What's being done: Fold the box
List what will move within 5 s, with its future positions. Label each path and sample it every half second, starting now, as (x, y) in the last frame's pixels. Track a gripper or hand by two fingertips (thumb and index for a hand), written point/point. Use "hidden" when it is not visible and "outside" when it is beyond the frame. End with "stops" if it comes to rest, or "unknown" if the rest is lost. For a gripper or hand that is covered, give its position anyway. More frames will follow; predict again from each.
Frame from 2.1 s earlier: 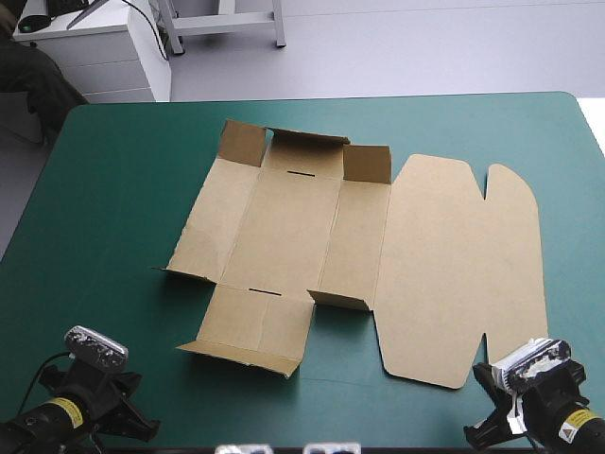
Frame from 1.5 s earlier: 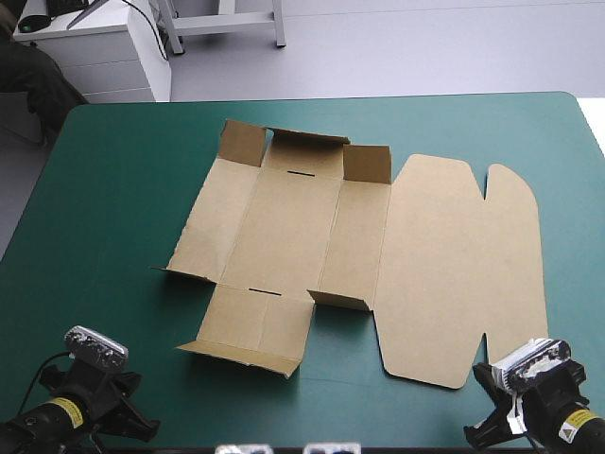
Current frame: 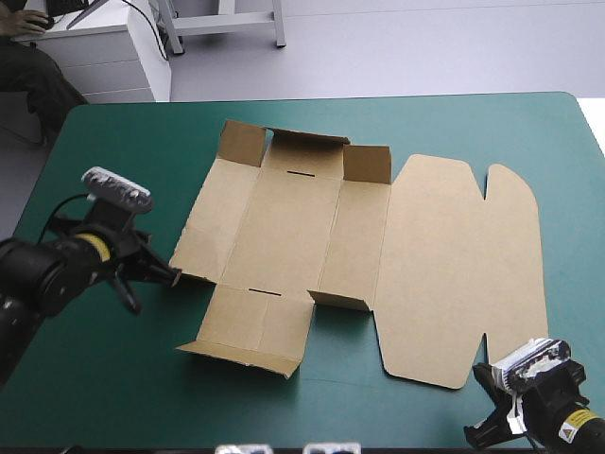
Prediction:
brown cardboard box: (367, 253) (367, 253) (367, 253) (367, 253) (367, 253) (367, 253) (369, 253) (376, 254) (375, 258) (365, 273) (355, 288)
left gripper: (151, 238)/(179, 277) (156, 204)/(169, 221) (148, 209)/(153, 220) (165, 218)/(158, 230) (187, 223)/(163, 233) (215, 228)/(190, 238) (235, 237)/(210, 243) (232, 240)/(224, 242) (232, 231)/(227, 233) (251, 224)/(247, 223) (270, 217)/(267, 214)

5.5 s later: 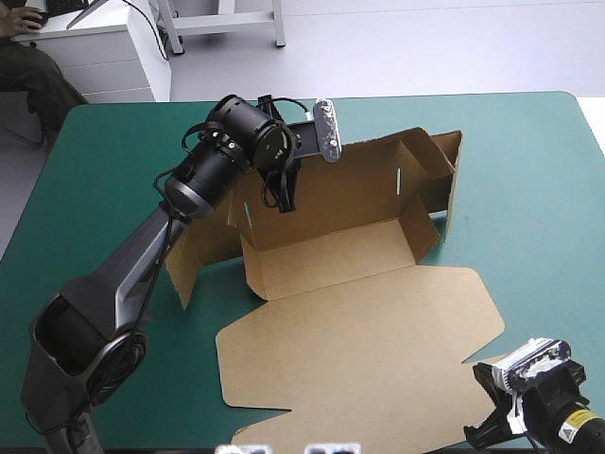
brown cardboard box: (345, 303) (346, 304) (347, 306) (333, 306) (321, 304) (321, 304) (323, 304) (324, 305) (323, 305) stops
left gripper: (288, 210)/(286, 204) (294, 210)/(293, 168) (300, 210)/(300, 133) (282, 230)/(288, 145) (265, 226)/(262, 141) (264, 226)/(263, 141) (266, 227)/(269, 143) (268, 229)/(275, 145) stops
right gripper: (466, 434)/(475, 369) (466, 426)/(475, 362) (465, 417)/(475, 354) (464, 405)/(475, 342) (454, 303)/(467, 259) (440, 239)/(458, 214) (427, 184)/(449, 179) (414, 134)/(441, 147) (405, 143)/(429, 162) (407, 165)/(431, 184) (413, 193)/(435, 206)

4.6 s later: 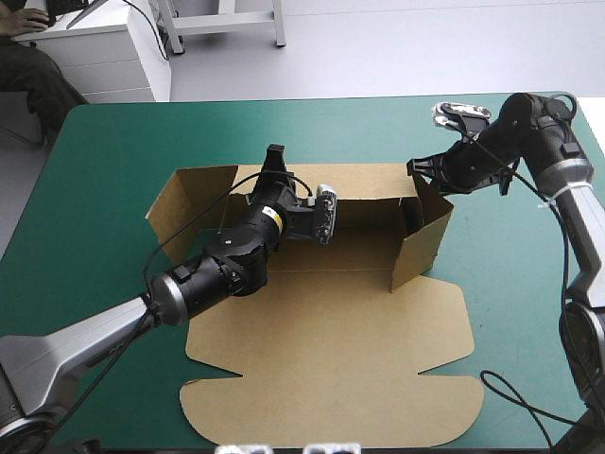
brown cardboard box: (320, 307) (319, 308) (318, 309) (305, 310) (297, 310) (297, 310) (296, 310) (296, 310) (296, 310) (293, 311) (292, 305)
left gripper: (268, 229)/(276, 146) (268, 229)/(276, 146) (267, 229)/(275, 146) (266, 229)/(274, 146) (265, 230)/(274, 147) (265, 230)/(276, 147) (263, 231)/(274, 148) (263, 232)/(274, 149) (263, 232)/(274, 149) (264, 231)/(273, 147) (266, 230)/(257, 136)
right gripper: (407, 168)/(431, 186) (413, 196)/(435, 209) (408, 221)/(429, 217) (412, 257)/(408, 243) (412, 277)/(391, 255) (402, 275)/(385, 250) (384, 274)/(389, 247) (381, 274)/(389, 246) (382, 274)/(390, 246) (389, 296)/(386, 268) (413, 307)/(403, 275)

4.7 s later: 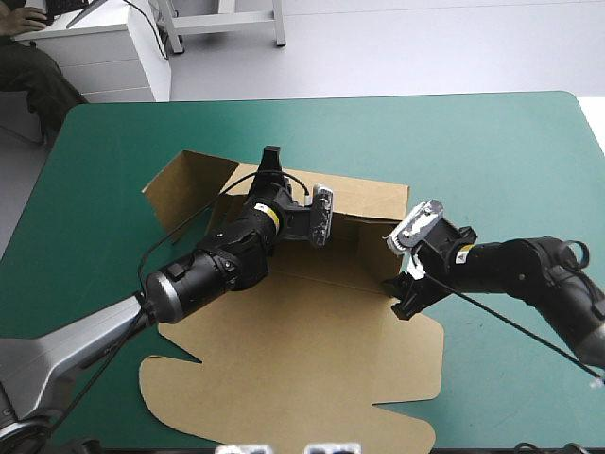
brown cardboard box: (290, 311) (294, 300) (287, 286) (290, 286) stops
left gripper: (265, 231)/(272, 147) (267, 229)/(246, 128) (254, 220)/(217, 119) (260, 219)/(229, 117) (265, 216)/(239, 116) (267, 213)/(244, 114) stops
right gripper: (394, 311)/(383, 284) (426, 305)/(417, 269) (422, 295)/(415, 259) (413, 278)/(412, 243) (399, 265)/(401, 233) (387, 254)/(391, 224) (389, 202)/(404, 178) (381, 120)/(407, 128) (372, 151)/(395, 163) (370, 153)/(393, 165) (377, 200)/(390, 190)

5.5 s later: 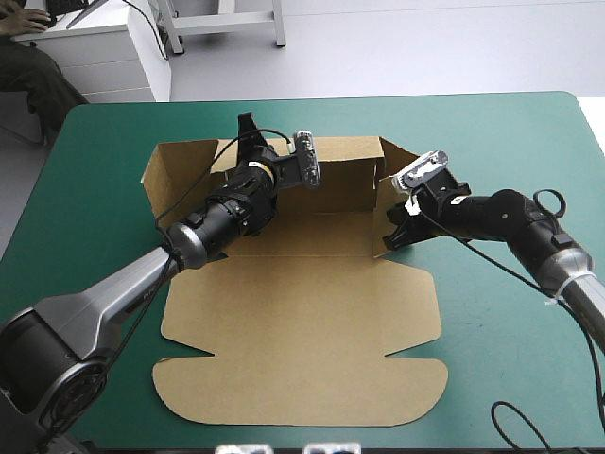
left gripper: (268, 212)/(246, 113) (268, 212)/(246, 113) (268, 212)/(246, 113) (268, 212)/(246, 113) (268, 212)/(246, 113) (268, 212)/(245, 113) (267, 212)/(245, 114) (267, 217)/(247, 117) (266, 221)/(248, 120) (267, 225)/(250, 123) (267, 228)/(251, 126)
right gripper: (385, 243)/(388, 214) (388, 239)/(391, 205) (405, 137)/(421, 99) (383, 114)/(406, 106) (372, 140)/(395, 144) (374, 179)/(393, 173) (375, 215)/(390, 200) (374, 226)/(375, 210) (373, 238)/(361, 220) (359, 235)/(353, 215) (363, 232)/(369, 206)

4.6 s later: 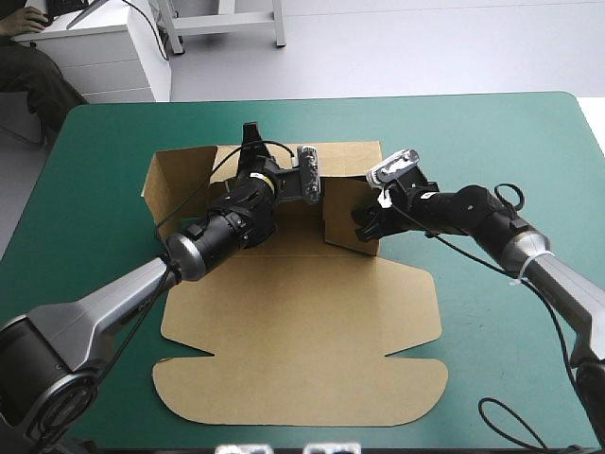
brown cardboard box: (288, 287) (287, 288) (289, 290) (316, 308) (329, 317) (321, 314) (343, 317) (358, 309) (352, 298) (347, 287) (345, 283)
left gripper: (268, 226)/(251, 123) (266, 228)/(250, 126) (264, 240)/(243, 136) (276, 292)/(257, 172) (265, 285)/(255, 198) (224, 199)/(234, 208) (135, 151)/(161, 186) (117, 158)/(144, 190) (116, 165)/(144, 198) (116, 173)/(143, 205) (116, 174)/(144, 207)
right gripper: (357, 235)/(353, 215) (364, 232)/(371, 205) (362, 228)/(369, 203) (357, 227)/(366, 205) (355, 227)/(364, 206) (355, 226)/(365, 205) (376, 234)/(388, 214) (388, 224)/(407, 212) (385, 210)/(403, 209) (381, 196)/(398, 206) (375, 197)/(395, 212)
human hand: (39, 13)/(47, 15) (39, 14)/(47, 16) (39, 14)/(48, 15) (40, 15)/(49, 16) (40, 15)/(49, 16) (39, 14)/(48, 15) (26, 10)/(38, 3) outside outside (39, 14)/(47, 16) (33, 13)/(41, 12)

